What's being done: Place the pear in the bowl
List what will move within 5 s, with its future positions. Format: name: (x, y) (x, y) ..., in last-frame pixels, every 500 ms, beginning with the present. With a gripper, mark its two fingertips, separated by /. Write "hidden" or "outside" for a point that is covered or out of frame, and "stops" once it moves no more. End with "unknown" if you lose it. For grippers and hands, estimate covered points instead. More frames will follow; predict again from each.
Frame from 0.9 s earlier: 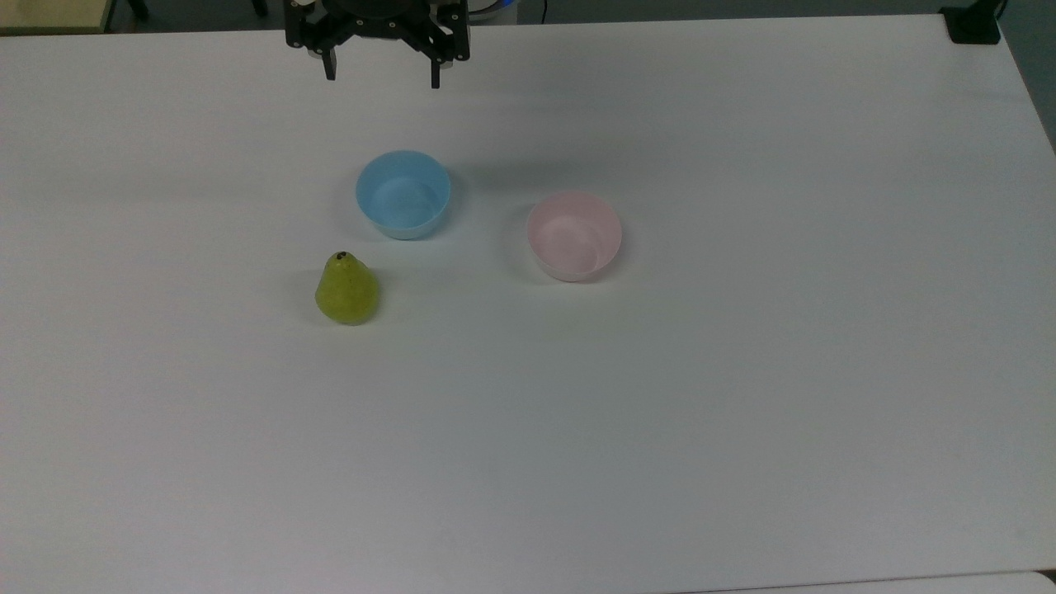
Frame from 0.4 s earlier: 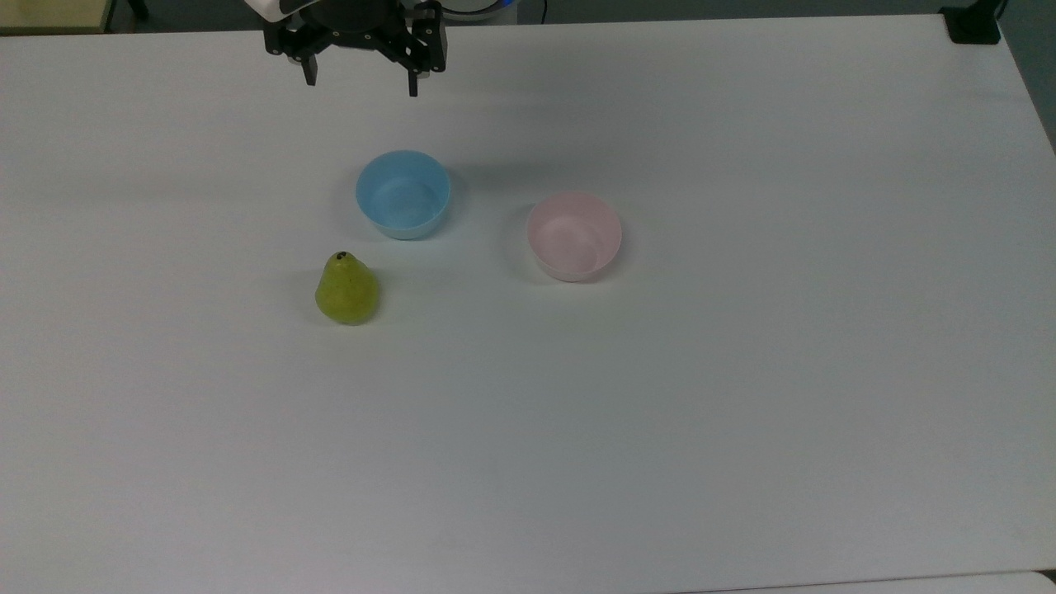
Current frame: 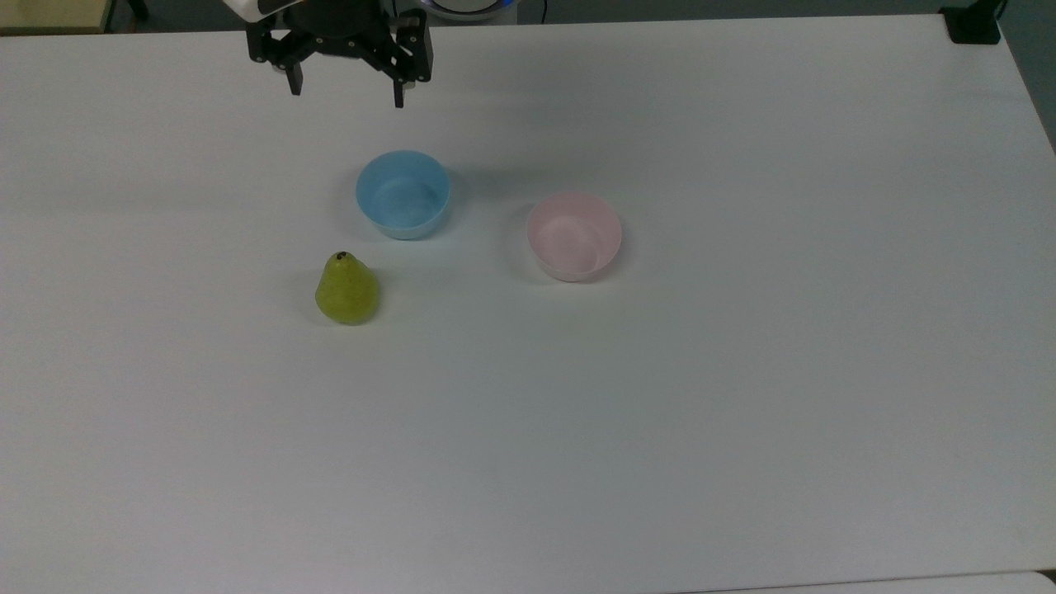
green pear: (346, 290) (346, 290) (346, 290) (346, 290) (345, 289) (344, 291) (355, 279) (488, 225) (583, 204) (594, 224) (585, 239)
gripper: (303, 86)/(396, 98) (267, 141)/(358, 144) (275, 223)/(357, 223) (295, 269)/(371, 266) (308, 281)/(371, 278) (316, 283)/(367, 281) (316, 277)/(369, 274) (444, 220)/(498, 217) (571, 195)/(620, 187) (575, 222)/(622, 213) (559, 231)/(614, 223)

